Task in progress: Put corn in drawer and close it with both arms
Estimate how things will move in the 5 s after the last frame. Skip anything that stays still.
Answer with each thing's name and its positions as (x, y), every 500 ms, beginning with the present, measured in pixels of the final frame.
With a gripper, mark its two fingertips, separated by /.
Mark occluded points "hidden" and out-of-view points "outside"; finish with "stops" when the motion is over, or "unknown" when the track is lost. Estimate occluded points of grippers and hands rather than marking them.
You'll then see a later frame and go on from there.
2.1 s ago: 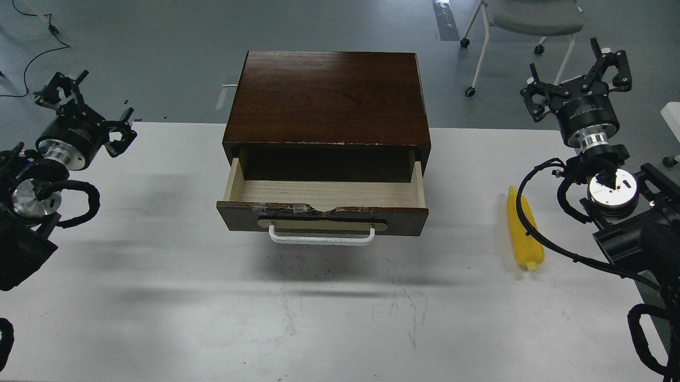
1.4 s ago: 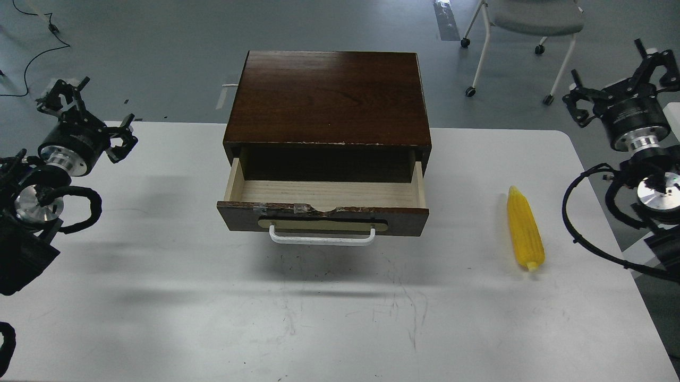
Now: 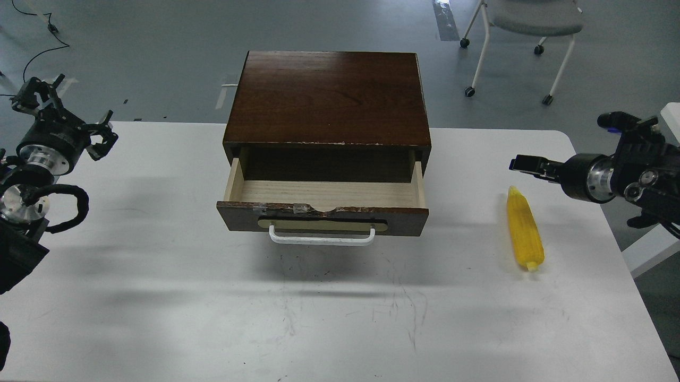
yellow corn cob: (525, 228) (525, 226) (532, 161) (422, 58) (330, 124) (340, 174) (331, 193) stops
robot's left gripper: (55, 78)/(102, 109) (54, 80)/(101, 112) (48, 83)/(95, 115) (42, 80)/(90, 113) (35, 81)/(83, 113) (19, 76)/(70, 109) (6, 74)/(58, 107) outside/(40, 98) outside/(5, 31) outside (294, 63)/(294, 63)
robot's right gripper: (507, 180)/(541, 191) (511, 214)/(523, 217) (524, 142)/(524, 142) (394, 35)/(394, 35) (309, 135)/(309, 135) (325, 181)/(331, 157) (318, 197)/(326, 163) (276, 114)/(302, 69) outside outside outside/(623, 18)

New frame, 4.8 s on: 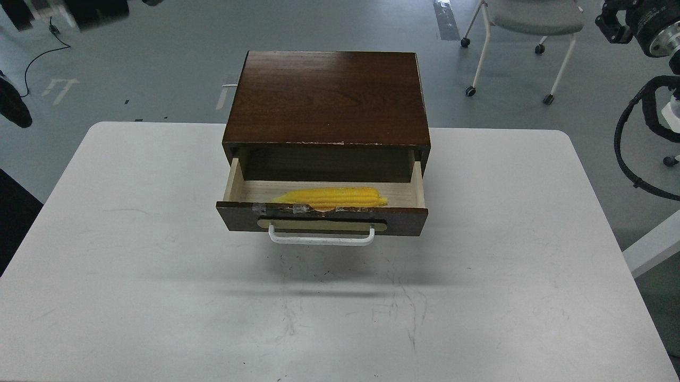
yellow corn cob: (330, 198) (330, 198) (330, 198) (330, 198) (330, 197) (329, 188) (329, 176) (330, 170) stops
wooden drawer with white handle: (323, 199) (323, 199) (323, 199) (323, 199) (323, 198) (323, 193) (322, 186) (324, 182) stops
robot's left gripper: outside (322, 139)/(322, 139) (336, 233)/(336, 233) (323, 253)/(323, 253) (311, 247)/(311, 247) (296, 232)/(296, 232) (283, 220)/(283, 220) (282, 216)/(282, 216) (284, 222)/(284, 222) (296, 221)/(296, 221) (293, 220)/(293, 220)
robot's right gripper: outside (667, 18)/(604, 50) (677, 20)/(614, 52) (678, 18)/(614, 51) (679, 17)/(615, 49) outside/(617, 48) outside/(617, 47) outside/(617, 47) outside/(622, 48) outside/(639, 44) outside/(649, 42)

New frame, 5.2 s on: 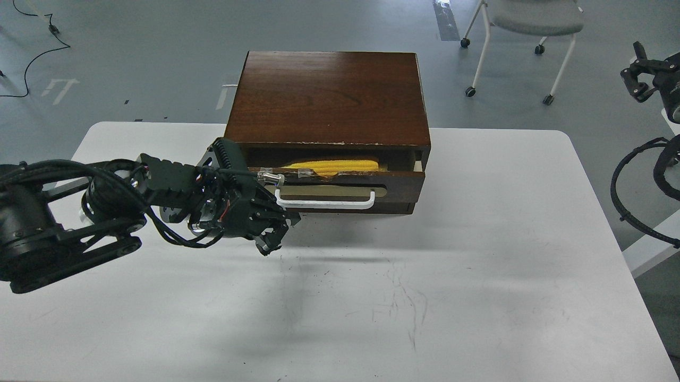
wooden drawer with white handle: (324, 180) (324, 180) (324, 177) (324, 174) (324, 174) (324, 174) (324, 174) (324, 173) (324, 169) stops
robot's left gripper: (292, 219)/(292, 219) (290, 215)/(290, 215) (282, 206)/(282, 206) (273, 201)/(273, 201) (275, 203)/(275, 203) (284, 217)/(284, 217) (293, 200)/(293, 200) (285, 200)/(285, 200) (278, 191)/(278, 191) (276, 186)/(276, 186) (281, 185)/(281, 185)
robot's right gripper: outside/(646, 41) outside/(652, 40) outside/(650, 41) outside/(653, 42) outside/(653, 43) outside/(655, 43) outside/(655, 42) outside/(656, 41) stops

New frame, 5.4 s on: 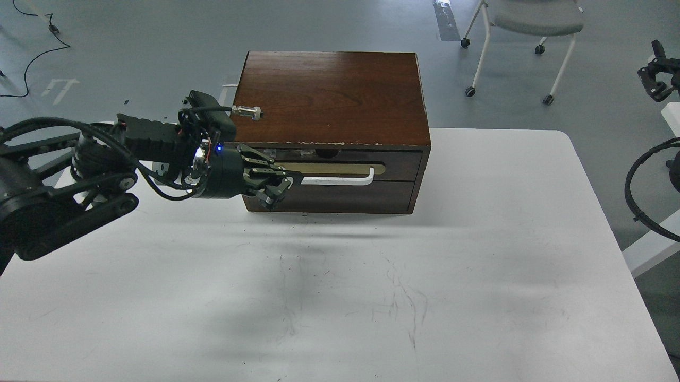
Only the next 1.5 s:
robot's left gripper: (295, 182)/(295, 182) outside/(243, 3) outside (68, 28)/(110, 63)
robot's right gripper: outside/(665, 40) outside outside (659, 52)/(597, 76)

